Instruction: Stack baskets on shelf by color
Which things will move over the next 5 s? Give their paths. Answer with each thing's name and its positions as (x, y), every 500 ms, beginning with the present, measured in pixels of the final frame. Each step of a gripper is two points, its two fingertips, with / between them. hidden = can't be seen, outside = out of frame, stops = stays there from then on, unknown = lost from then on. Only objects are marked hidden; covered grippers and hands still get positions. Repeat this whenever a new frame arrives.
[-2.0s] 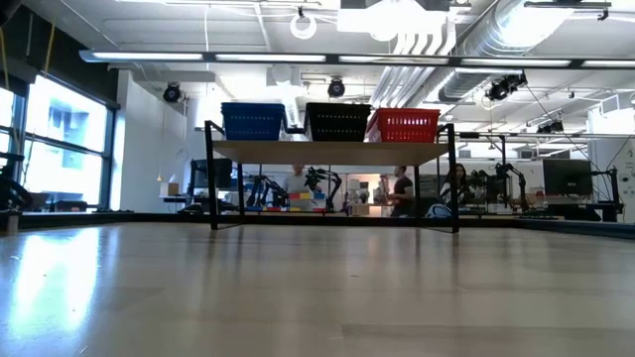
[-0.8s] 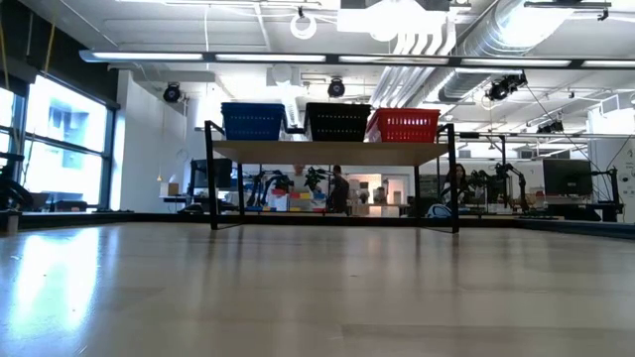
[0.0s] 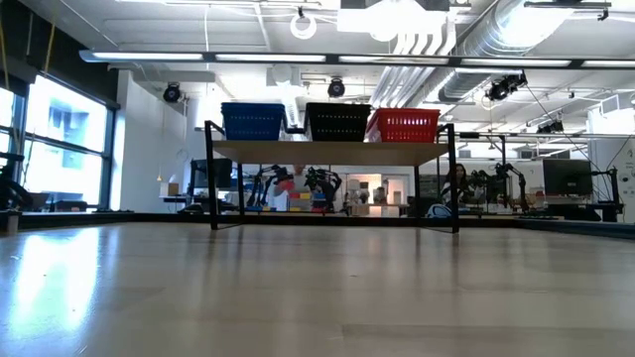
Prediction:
red plastic basket: hidden (5, 207) (107, 140) (226, 137) (281, 118) (294, 103) (312, 103) (326, 110) (345, 123) (355, 121) (373, 88)
robot's left gripper: outside outside (125, 148)/(126, 148) (211, 134)/(211, 134) (254, 121)/(255, 120) (266, 115)/(267, 115) (276, 109)/(276, 109) (282, 106)/(285, 104) (278, 109)/(292, 99) (280, 112)/(291, 104) (279, 102)/(288, 95)
robot's right gripper: outside outside outside outside outside (322, 63)/(310, 70) (328, 104)/(324, 107) (329, 112)/(329, 113) (354, 122)/(354, 122) (363, 118)/(363, 118) (373, 74)/(373, 74)

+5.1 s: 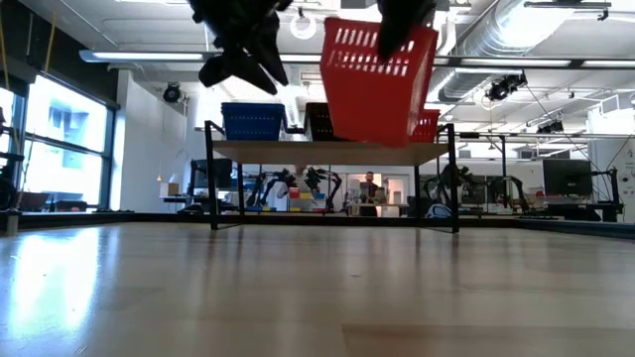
red plastic basket: (377, 80) (387, 58) (398, 35) (405, 64) (404, 89) (403, 103) (403, 112) (402, 120) stops
robot's left gripper: (278, 95)/(287, 88) (263, 51)/(269, 42) (253, 34)/(258, 26) (254, 39)/(259, 32) (253, 41)/(259, 34) (253, 41)/(258, 35) (253, 42)/(258, 35) (253, 41)/(259, 35) (250, 9)/outside (216, 1)/outside (180, 35)/(174, 23)
robot's right gripper: (379, 63)/(379, 63) (382, 24)/(382, 24) (399, 22)/(399, 22) (417, 64)/(417, 64) (413, 94)/(413, 94) (414, 106)/(414, 106) (416, 106)/(415, 106) (416, 98)/(414, 98) (385, 57)/(388, 61) (331, 2)/(337, 12) outside

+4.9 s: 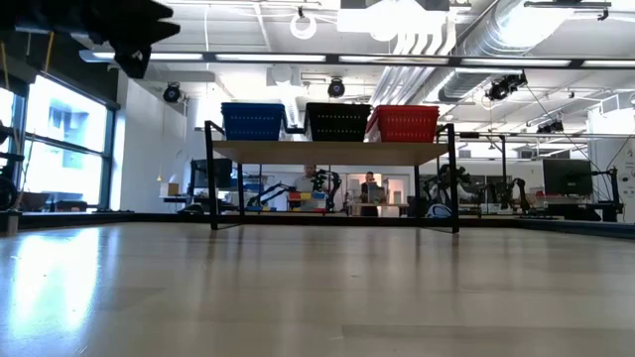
robot's left gripper: (183, 27)/(178, 15) (179, 69)/(172, 59) (185, 89)/(181, 79) (184, 99)/(181, 90) (184, 111)/(181, 102) stops
robot's right gripper: outside outside outside outside (486, 11)/(483, 26) (485, 62)/(481, 75) (488, 90)/(483, 103) (487, 97)/(482, 109) stops

